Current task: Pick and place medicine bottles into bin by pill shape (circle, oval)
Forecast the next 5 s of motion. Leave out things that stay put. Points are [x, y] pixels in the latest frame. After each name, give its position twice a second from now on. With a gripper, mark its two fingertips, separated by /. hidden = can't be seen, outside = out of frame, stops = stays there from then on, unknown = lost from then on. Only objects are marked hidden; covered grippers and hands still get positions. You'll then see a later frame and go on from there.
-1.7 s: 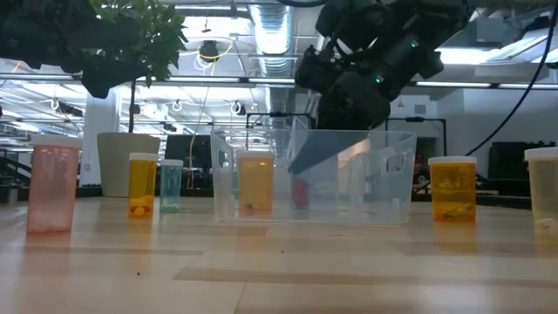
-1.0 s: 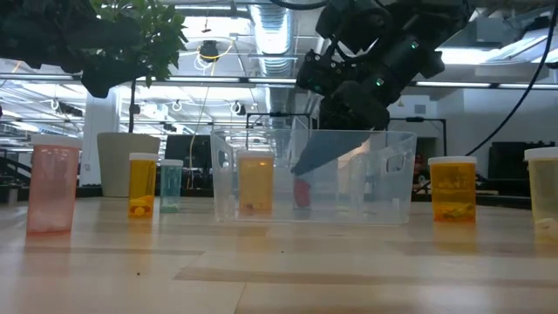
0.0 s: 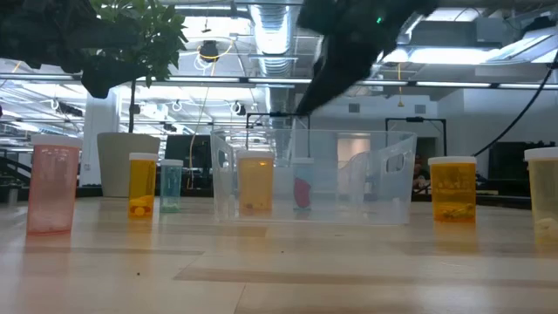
robot's left gripper: [149, 71]/[138, 44] [151, 95]/[143, 69] [168, 124]/[160, 109] [165, 78]/[152, 57] [152, 54]/[136, 32] [142, 52]/[126, 27] stops
robot's right gripper: [303, 104]/[298, 110] [365, 3]/[352, 25] [360, 3]/[352, 22] [245, 46]/[248, 56] [166, 90]/[176, 95] [153, 141]/[164, 143] [161, 159]/[172, 160] [161, 159]/[171, 160] [161, 159]/[169, 159] [164, 159]/[169, 160] [166, 160]/[169, 160]

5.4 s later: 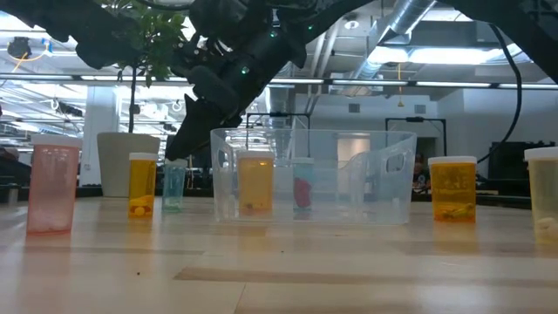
teal bottle with pale pills: [174, 186] [187, 194] [186, 204] [189, 204] [188, 204] [188, 204] [188, 204] [188, 204] [188, 204] [189, 204] [194, 203]
robot's left gripper: [140, 57]/[124, 32] [140, 56]/[123, 31] [140, 57]/[124, 32] [152, 88]/[140, 68] [186, 140]/[169, 134] [183, 179]/[153, 171] [186, 183]/[156, 180] [193, 190]/[161, 185] [189, 205]/[157, 202] [193, 210]/[165, 208] [185, 210]/[175, 210]
robot's right gripper: [168, 158]/[171, 159] [182, 139]/[184, 140] [193, 150]/[198, 152] [272, 45]/[266, 59] outside outside outside outside stops

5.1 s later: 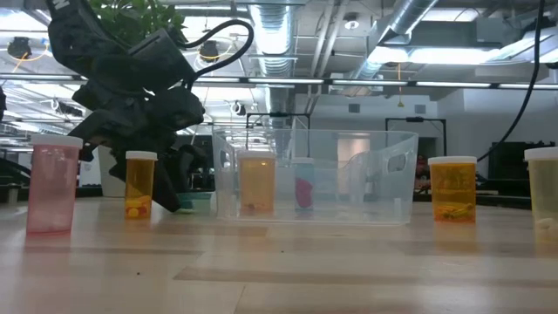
teal bottle with pale pills: [195, 203] [195, 203] [192, 112] [188, 21] hidden [197, 6] stops
robot's left gripper: [184, 210]/[175, 210] [181, 212]/[171, 211] [161, 175]/[153, 174] [183, 47]/[178, 41] outside [192, 24]/[187, 17] stops

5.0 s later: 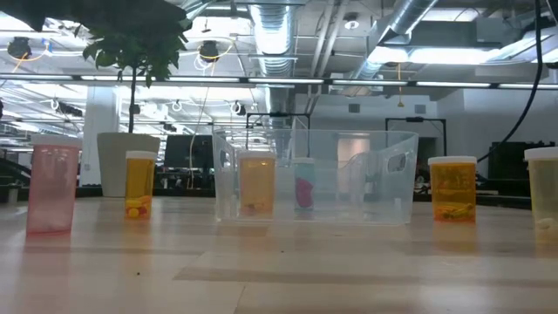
teal bottle with pale pills: [195, 6] [240, 57] [284, 107] [300, 151] [298, 171] [302, 181] stops
robot's left gripper: [190, 26]/[184, 18] [187, 51]/[174, 34] [186, 54]/[173, 37] [184, 58]/[171, 41] [182, 63]/[169, 47] [181, 66]/[168, 50] [181, 67]/[167, 51] [180, 69]/[167, 52] [166, 85]/[145, 66] [155, 133]/[132, 123] [162, 137]/[136, 126]
robot's right gripper: outside outside [309, 82]/[310, 84] [298, 144]/[298, 144] [290, 157]/[290, 156] [292, 178]/[292, 176] [294, 178]/[294, 176] [295, 177]/[295, 174] [305, 108]/[304, 111] [336, 1]/[330, 18] outside/[328, 9]

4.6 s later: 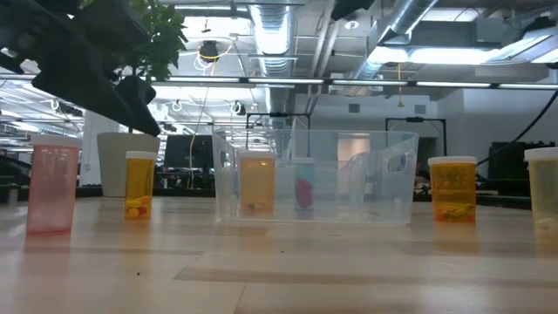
slim orange pill bottle: [139, 185] [139, 185] [139, 185] [139, 185] [139, 185] [139, 185] [139, 185] [149, 167] [217, 79] [336, 46] [346, 122]
robot's left gripper: [161, 132]/[137, 122] [157, 130]/[132, 117] [129, 90]/[106, 71] [121, 87]/[95, 66] [122, 86]/[96, 66] [122, 86]/[97, 66] [122, 86]/[97, 66] [122, 86]/[97, 66] [121, 89]/[95, 69] [121, 89]/[97, 70] [124, 88]/[102, 68]
robot's right gripper: outside/[333, 15] outside/[308, 14] [181, 74]/[185, 80] [119, 109]/[129, 115] [128, 151]/[136, 152] [132, 164]/[139, 164] [133, 164]/[138, 164] [138, 163]/[142, 163] [204, 38]/[203, 46] [346, 17]/[343, 25] [341, 119]/[340, 121]

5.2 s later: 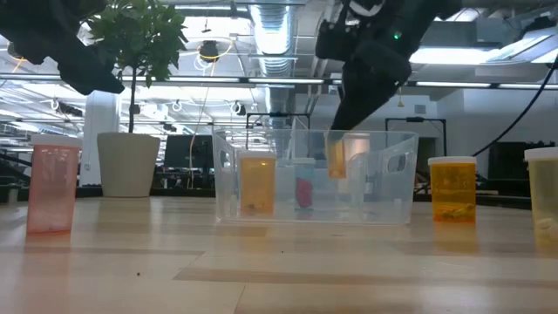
slim orange pill bottle: [337, 153] [337, 169] [337, 178] [338, 180] [338, 181] stops
robot's left gripper: [123, 89]/[101, 69] [122, 90]/[101, 70] [123, 90]/[101, 70] [123, 89]/[102, 69] [123, 89]/[102, 69] [123, 89]/[102, 69] [124, 88]/[102, 67] [124, 88]/[102, 67] [124, 88]/[103, 67] [123, 88]/[102, 67] [128, 79]/[106, 56]
robot's right gripper: [331, 140]/[330, 140] [330, 154]/[330, 154] [331, 164]/[331, 162] [332, 167]/[331, 165] [331, 168]/[331, 166] [332, 173]/[332, 170] [334, 179]/[334, 176] [337, 181]/[336, 177] [341, 137]/[340, 139] [429, 60]/[422, 74] outside/[527, 95]

